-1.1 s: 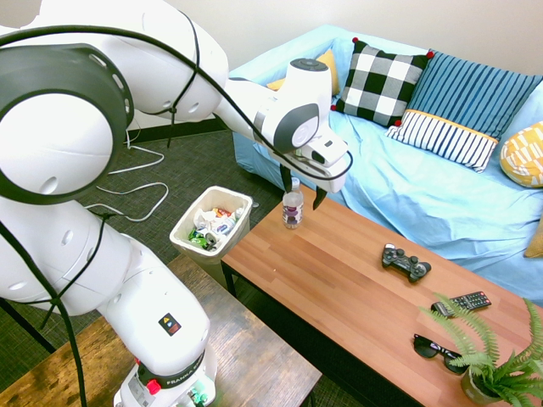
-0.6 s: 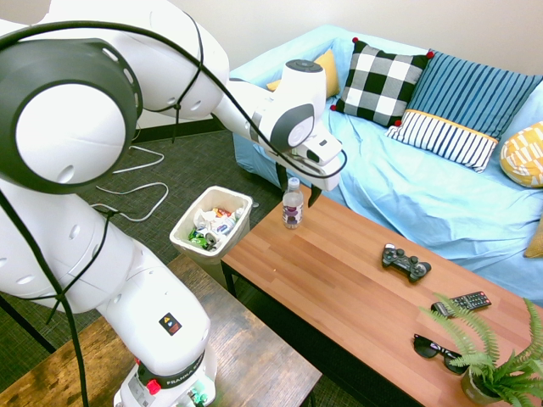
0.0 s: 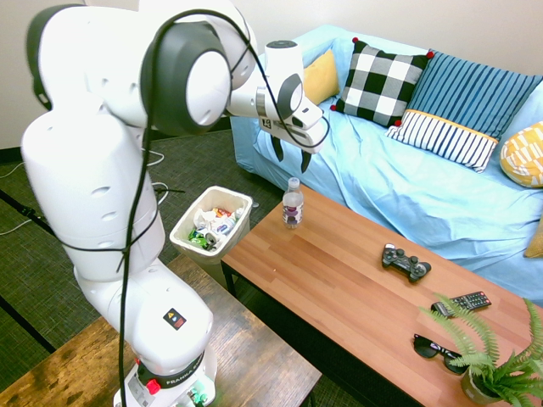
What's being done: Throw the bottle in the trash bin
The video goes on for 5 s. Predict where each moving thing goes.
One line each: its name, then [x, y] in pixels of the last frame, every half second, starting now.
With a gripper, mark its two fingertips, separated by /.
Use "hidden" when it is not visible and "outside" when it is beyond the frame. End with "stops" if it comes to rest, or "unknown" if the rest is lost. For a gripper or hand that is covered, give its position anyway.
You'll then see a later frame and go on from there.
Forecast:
clear plastic bottle: [293, 205] [293, 205] [293, 205] [293, 205] [293, 205] [293, 205] [293, 205] [292, 200] [235, 161] [219, 183] [221, 200]
gripper: [306, 171]/[285, 160] [316, 175]/[297, 165] [312, 177]/[294, 167] [307, 183]/[289, 173] [300, 192]/[283, 182] [302, 193]/[284, 183] [300, 192]/[289, 185] [298, 181]/[291, 177] [239, 143]/[232, 142] [214, 168]/[207, 168] [213, 174]/[206, 174]

